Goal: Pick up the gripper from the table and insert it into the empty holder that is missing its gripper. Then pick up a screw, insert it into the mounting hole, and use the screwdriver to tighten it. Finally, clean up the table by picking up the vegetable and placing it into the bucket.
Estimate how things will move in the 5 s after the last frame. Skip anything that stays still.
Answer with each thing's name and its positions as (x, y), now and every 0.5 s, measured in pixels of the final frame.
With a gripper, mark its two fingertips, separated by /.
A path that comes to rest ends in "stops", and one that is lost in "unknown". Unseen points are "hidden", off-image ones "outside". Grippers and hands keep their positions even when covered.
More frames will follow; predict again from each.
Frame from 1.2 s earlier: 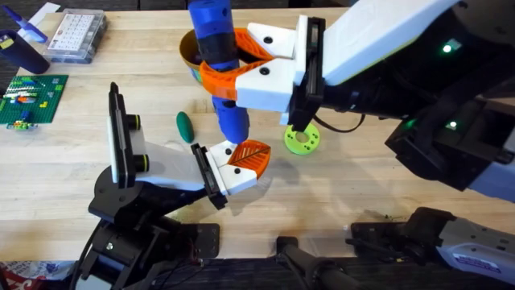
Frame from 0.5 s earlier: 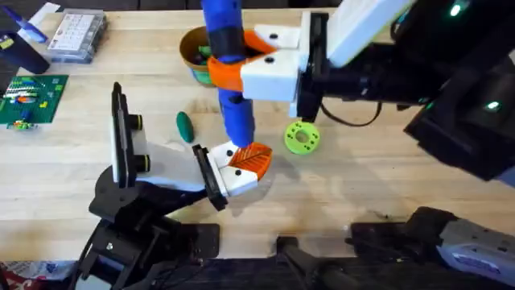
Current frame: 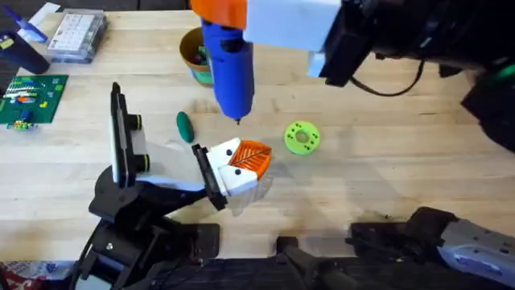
blue electric screwdriver: (221, 6) (213, 20) (205, 33) (200, 47) (203, 62) (197, 72) (196, 70) (197, 66) (198, 61) (201, 45) (204, 36)
robot's right gripper: outside outside (159, 16)/(160, 16) (172, 38)/(172, 38) (181, 55)/(181, 55) (172, 66)/(172, 65) (172, 63)/(172, 63) (170, 59)/(170, 59) (170, 48)/(170, 48) (171, 35)/(171, 35) (174, 23)/(174, 23)

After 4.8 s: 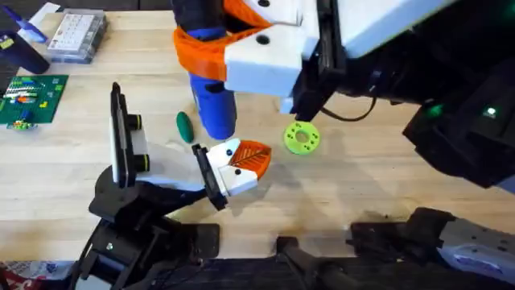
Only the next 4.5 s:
blue electric screwdriver: (204, 35) (204, 38) (206, 41) (200, 49) (204, 60) (205, 65) (206, 70) (206, 71) (207, 68) (212, 55)
robot's right gripper: (174, 23)/(174, 22) (175, 26)/(175, 26) (176, 30)/(176, 30) (174, 36)/(174, 36) (179, 48)/(179, 48) (182, 55)/(182, 54) (183, 61)/(183, 61) (183, 62)/(183, 61) (183, 62)/(183, 62) (193, 28)/(193, 27)

